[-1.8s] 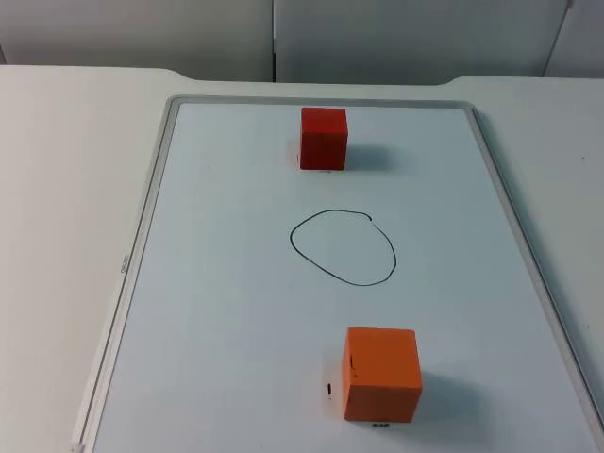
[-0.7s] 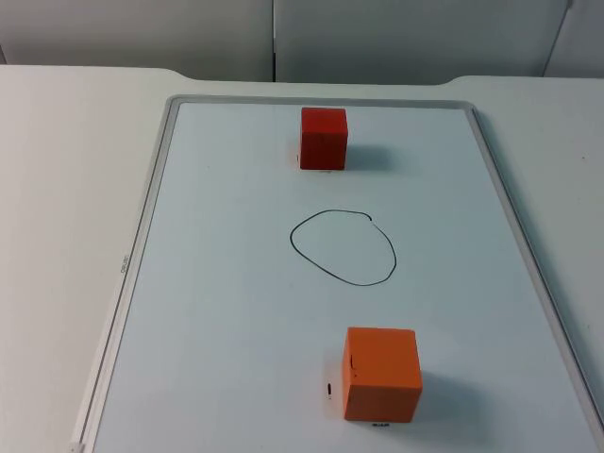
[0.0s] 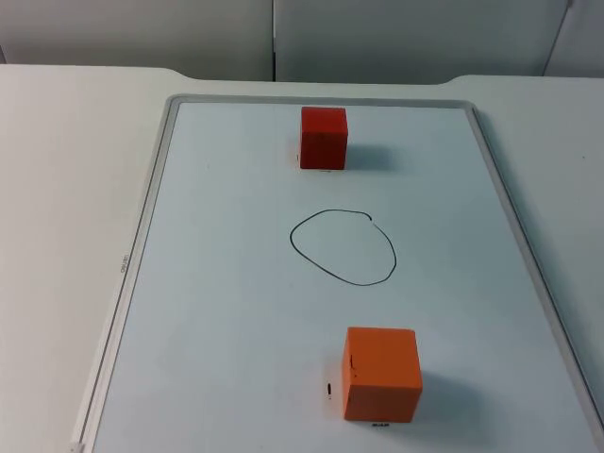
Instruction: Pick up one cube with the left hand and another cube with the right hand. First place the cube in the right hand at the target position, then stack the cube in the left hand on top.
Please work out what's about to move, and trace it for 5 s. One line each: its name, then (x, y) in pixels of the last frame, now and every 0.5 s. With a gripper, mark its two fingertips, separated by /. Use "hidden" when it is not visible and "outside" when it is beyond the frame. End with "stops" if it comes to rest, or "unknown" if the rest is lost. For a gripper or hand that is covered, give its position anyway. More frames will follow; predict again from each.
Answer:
red cube: (324, 139) (324, 139) (324, 139) (324, 139) (322, 127) (315, 68) (309, 21) hidden (157, 51) (21, 210) hidden
robot's left gripper: outside (284, 26)/(362, 18) (288, 99)/(361, 96) (294, 124)/(367, 128) (303, 131)/(369, 134) (310, 124)/(351, 126) outside outside (119, 41)/(183, 58) outside outside

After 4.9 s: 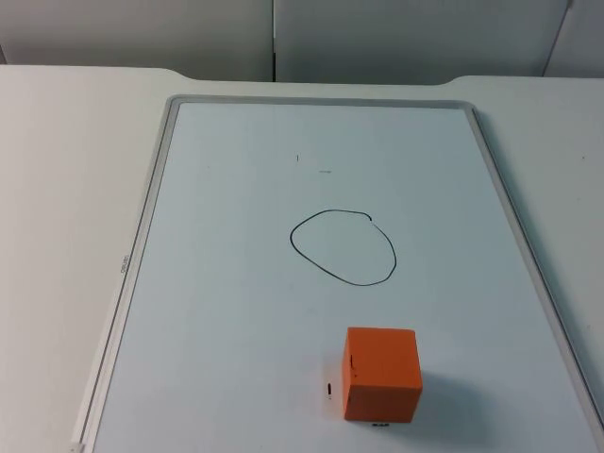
orange cube: (381, 375) (381, 375) (381, 375) (381, 375) (381, 375) (381, 375) (381, 375) (381, 370) (424, 265) (479, 135) (553, 34)
robot's right gripper: outside outside outside outside (420, 215)/(459, 139) (366, 354)/(378, 262) (368, 417)/(375, 329) (376, 401)/(378, 351) (377, 352)/(387, 303) (456, 158)/(486, 111) outside

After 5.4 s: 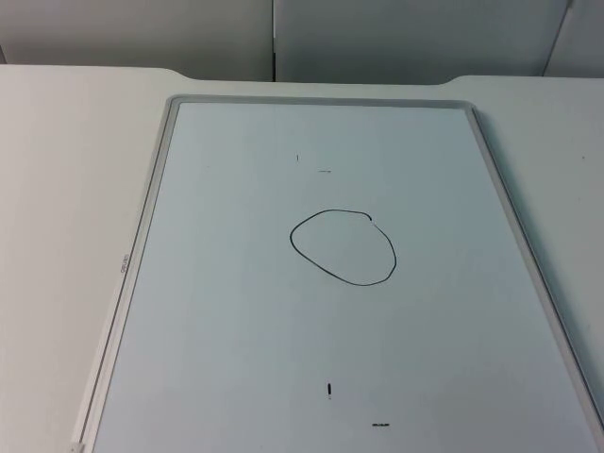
orange cube: hidden (504, 30) (384, 96) (360, 196) (349, 225) (348, 230) (347, 234) (348, 234) (350, 233) stops
robot's right gripper: outside (471, 33)/(528, 7) (358, 98)/(403, 79) (335, 212)/(373, 191) (326, 236)/(362, 215) (326, 237)/(362, 216) (325, 247)/(361, 226) (330, 245)/(366, 223) (332, 244)/(367, 222) (305, 185)/(374, 147) outside

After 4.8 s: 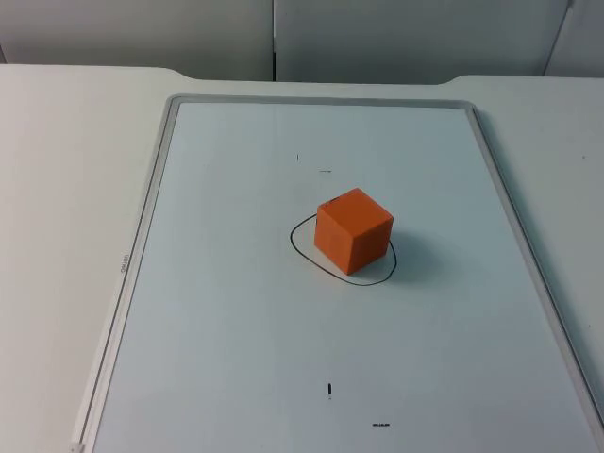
red cube: hidden hidden hidden (128, 15) (249, 38) (348, 125) (356, 163) (361, 175) (362, 185) (361, 193) (361, 193)
robot's left gripper: outside outside outside outside outside/(305, 17) (348, 112)/(390, 135) (351, 159)/(390, 182) (364, 156)/(402, 179) (363, 165)/(400, 188) (362, 175)/(399, 198) (352, 168)/(412, 204)

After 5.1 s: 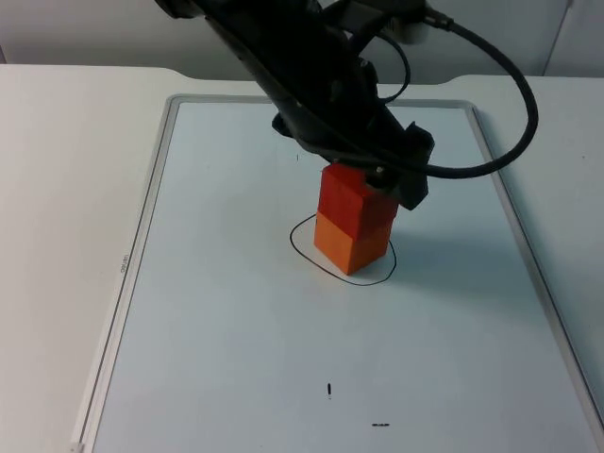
robot's left gripper: (353, 165)/(415, 202) outside outside stops

